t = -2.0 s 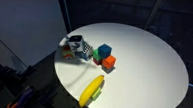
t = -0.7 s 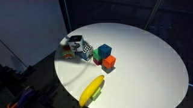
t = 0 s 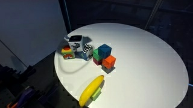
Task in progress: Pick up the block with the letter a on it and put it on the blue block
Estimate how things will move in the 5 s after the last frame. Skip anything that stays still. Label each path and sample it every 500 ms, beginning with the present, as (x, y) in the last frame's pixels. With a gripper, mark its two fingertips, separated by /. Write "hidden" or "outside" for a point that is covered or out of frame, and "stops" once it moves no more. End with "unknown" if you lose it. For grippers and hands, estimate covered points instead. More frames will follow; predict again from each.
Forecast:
gripper: outside outside (77, 6)/(61, 3) (83, 8)/(66, 7) (83, 11)/(67, 10) (83, 11)/(67, 10) (83, 11)/(67, 10) (81, 15)/(65, 14) (80, 25)/(65, 24) (80, 31)/(65, 30) (81, 34)/(66, 34)

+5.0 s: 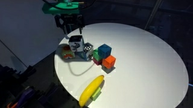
black and white soft block with letter A: (76, 44) (76, 44) (76, 44) (76, 44) (77, 44) (77, 44) (79, 44) (80, 39) (83, 34) (88, 31) (93, 30)
gripper: (81, 34)/(66, 34) (81, 36)/(67, 36) (81, 37)/(68, 37) (81, 39)/(67, 39) (81, 40)/(68, 40) (82, 41)/(71, 41) (80, 41)/(76, 41) (80, 35)/(78, 35) (82, 29)/(80, 29) (89, 24)/(87, 23) (93, 21)/(91, 21)

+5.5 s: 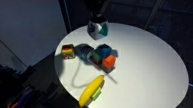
black and white soft block with letter A: (98, 28) (101, 32) (103, 35) (105, 37) (106, 40) (106, 42) stops
gripper: (97, 23)/(96, 23) (100, 27)/(99, 26) (103, 30)/(102, 30) (105, 33)/(103, 32) (106, 36)/(105, 35) (106, 37)/(104, 37) (106, 38)/(104, 37) (109, 39)/(101, 36) (112, 38)/(98, 33) (112, 36)/(98, 31) (109, 28)/(94, 24)

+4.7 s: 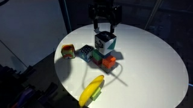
gripper: (112, 34)/(97, 29) (106, 25)/(91, 22) (93, 23)/(78, 20) (82, 23)/(69, 20) (76, 21)/(65, 19) (71, 20)/(61, 17) (65, 14)/(54, 11) (60, 4)/(49, 2) outside outside outside

